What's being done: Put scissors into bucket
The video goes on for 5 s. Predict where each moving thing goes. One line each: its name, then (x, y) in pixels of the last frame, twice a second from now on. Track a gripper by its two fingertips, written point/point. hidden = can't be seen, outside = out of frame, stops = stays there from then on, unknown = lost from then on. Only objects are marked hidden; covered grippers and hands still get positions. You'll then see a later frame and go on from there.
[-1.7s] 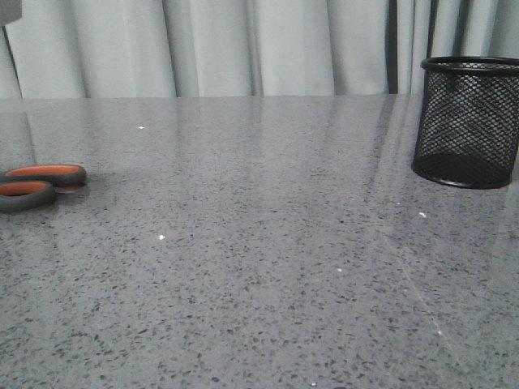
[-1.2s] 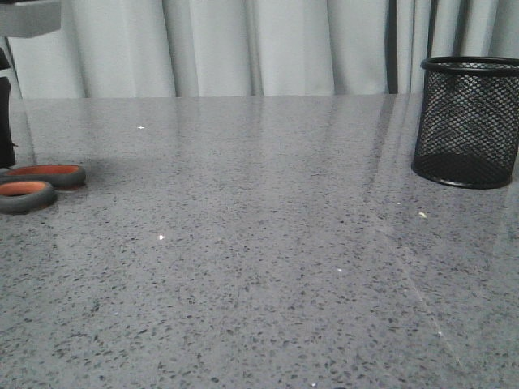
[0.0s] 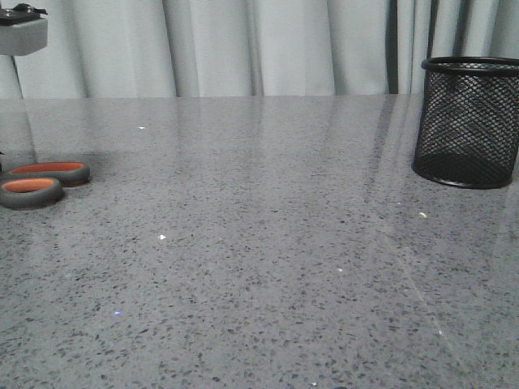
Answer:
gray and orange scissors: (36, 184) (43, 183) (46, 180) (38, 39) hidden hidden hidden hidden (509, 16) (502, 41) (494, 66)
robot's left gripper: outside outside outside (39, 30)/(33, 39) outside outside outside stops

